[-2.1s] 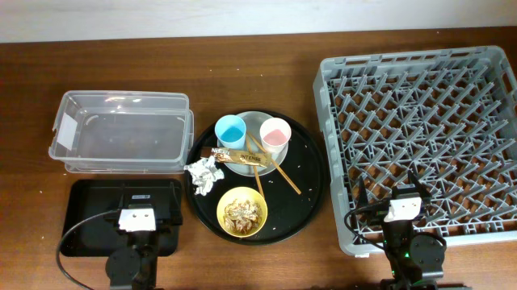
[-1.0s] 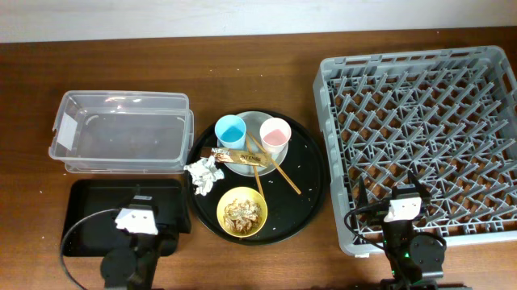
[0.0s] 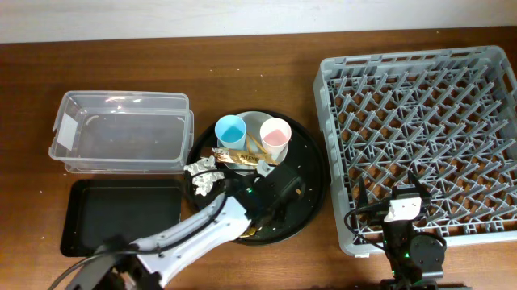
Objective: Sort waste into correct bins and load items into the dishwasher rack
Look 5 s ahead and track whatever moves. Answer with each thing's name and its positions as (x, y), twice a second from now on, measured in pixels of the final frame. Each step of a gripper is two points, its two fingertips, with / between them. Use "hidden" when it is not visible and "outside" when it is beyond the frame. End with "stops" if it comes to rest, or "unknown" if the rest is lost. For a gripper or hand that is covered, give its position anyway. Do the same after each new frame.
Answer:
yellow bowl: (242, 212) (242, 206) (242, 205) hidden (122, 203) (123, 192) (111, 199) (132, 190) (196, 188) (246, 212) (247, 213)
food scraps: (242, 216) hidden hidden hidden (121, 213) (124, 220) (124, 213) stops
robot's left gripper: (263, 208)/(276, 210) (266, 208)/(266, 208) (264, 200)/(275, 202) (244, 192)/(244, 192) (142, 186)/(142, 186) (115, 183)/(115, 183) (98, 190)/(98, 190) (130, 178)/(130, 178) (230, 183)/(230, 183) (267, 215)/(267, 215) (212, 175)/(224, 179)

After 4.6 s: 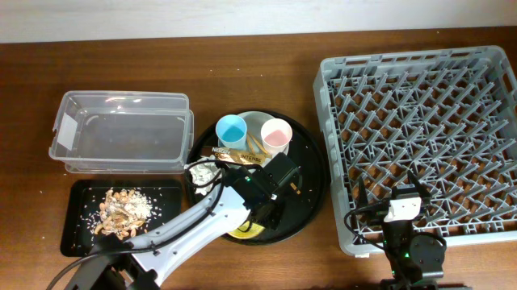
crumpled white tissue: (204, 175) (204, 175) (203, 173) (200, 167) (144, 152) hidden (119, 148) stops
gold coffee sachet wrapper: (237, 156) (237, 156) (234, 160) (229, 168) (226, 172) (226, 172) (226, 172) (224, 173) (221, 175) (151, 135) hidden
blue cup: (231, 132) (231, 132) (233, 135) (238, 142) (240, 145) (240, 145) (240, 145) (236, 147) (230, 150) stops
wooden chopstick: (275, 164) (275, 164) (274, 163) (272, 162) (271, 161) (271, 161) (271, 161) (268, 163) (263, 165) stops
robot's left gripper: (263, 213)/(269, 215) (196, 166)/(212, 173) (198, 167)/(222, 182) (208, 170)/(208, 170) (132, 124)/(132, 124) (153, 131)/(165, 126) (208, 170)/(225, 157) (218, 181)/(231, 170) (222, 175)/(226, 171) (149, 132)/(152, 127) (168, 147)/(183, 133)

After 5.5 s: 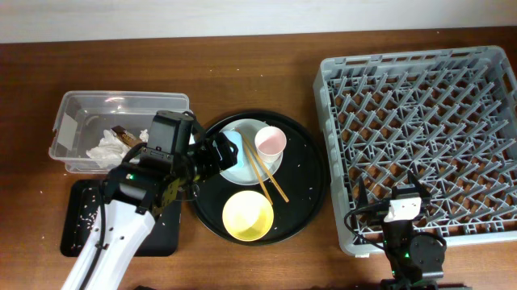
blue cup: (229, 151) hidden hidden hidden (233, 139) hidden hidden hidden (283, 164) (315, 183) (321, 170)
robot's left gripper: (201, 167)/(236, 148) (201, 167)/(236, 148) (230, 161)/(243, 148) (223, 154)/(234, 143) (229, 141)/(244, 131) (241, 126)/(246, 123) (242, 118)/(242, 118) (215, 133)/(215, 133) (267, 171)/(267, 171) (297, 185)/(297, 185) (297, 181)/(297, 182)
robot's right gripper: (362, 177)/(405, 172) (362, 177)/(405, 172) (362, 177)/(405, 172) (362, 177)/(405, 172) (362, 177)/(405, 172) (362, 177)/(405, 172) (362, 177)/(405, 172) (338, 200)/(370, 173) (319, 215)/(329, 183) (316, 200)/(324, 176) (317, 196)/(321, 177)

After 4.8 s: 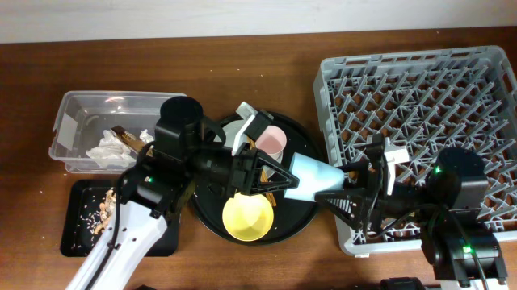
blue cup: (314, 178) (332, 157) (351, 147) (357, 152) stops
pink cup: (271, 143) (271, 143) (271, 143) (271, 143) (271, 143) (275, 143) (276, 138) (260, 130) (262, 130) (267, 131) (267, 131)
grey plate: (247, 151) (247, 151) (247, 151) (247, 151) (247, 151) (252, 150) (259, 149) stops
robot's left gripper: (298, 183)/(298, 183) (271, 155)/(271, 164) (238, 130)/(239, 140) (238, 130)/(239, 140) (235, 147)/(249, 141) (252, 143)/(259, 141) (250, 137)/(259, 134) (257, 131)/(270, 129) (253, 132)/(267, 132) (261, 127)/(273, 127) (276, 118)/(276, 118)
robot's right gripper: (317, 195)/(323, 175) (318, 185)/(326, 171) (359, 145)/(378, 146) (353, 146)/(383, 149) (333, 141)/(369, 144) stops

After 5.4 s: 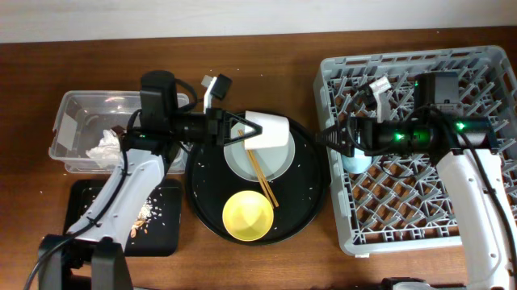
pink cup: (267, 130) (302, 137) (305, 135) (315, 129) (375, 103) hidden (371, 117) stops
wooden chopstick: (259, 168) (259, 168) (259, 168) (259, 168) (259, 168) (259, 168) (259, 168) (259, 168) (263, 167) (312, 162) (360, 156)
robot's left gripper: (261, 130)/(261, 130) (305, 144)/(305, 144) (297, 140)/(297, 140) (258, 108)/(255, 113) (249, 107)/(246, 111) (249, 106)/(246, 111) (148, 87)/(143, 84) (139, 88)/(134, 84) stops
robot's right gripper: (318, 138)/(338, 138) (308, 148)/(310, 135) (308, 146)/(311, 138) (317, 140)/(328, 134) (369, 114)/(389, 116) (345, 116)/(382, 120) (254, 165)/(284, 152) (256, 175)/(265, 171) (266, 174)/(266, 174) (381, 123)/(382, 123) (407, 136)/(407, 136)

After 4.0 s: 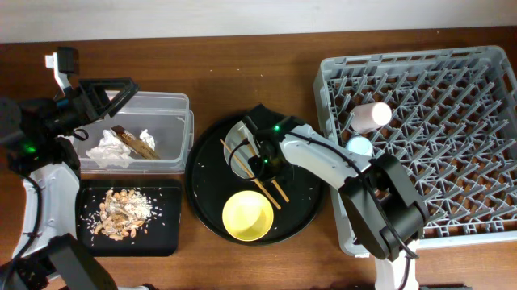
wooden chopstick: (263, 167) (312, 162) (360, 156) (386, 150) (387, 149) (388, 148) (388, 148) (388, 148) (388, 152) (389, 153) hidden
wooden chopstick: (250, 174) (250, 174) (250, 174) (250, 174) (250, 174) (250, 174) (251, 174) (255, 172) (255, 172) (255, 172) (289, 155)
robot's right gripper: (266, 174)/(266, 174) (381, 123)/(382, 123) (407, 136)/(407, 136) (378, 140)/(404, 137) (257, 150)/(278, 142) (240, 170)/(259, 156) (243, 177)/(258, 165) (251, 154)/(252, 154) (378, 122)/(379, 122) (241, 173)/(259, 161) (251, 173)/(253, 172)

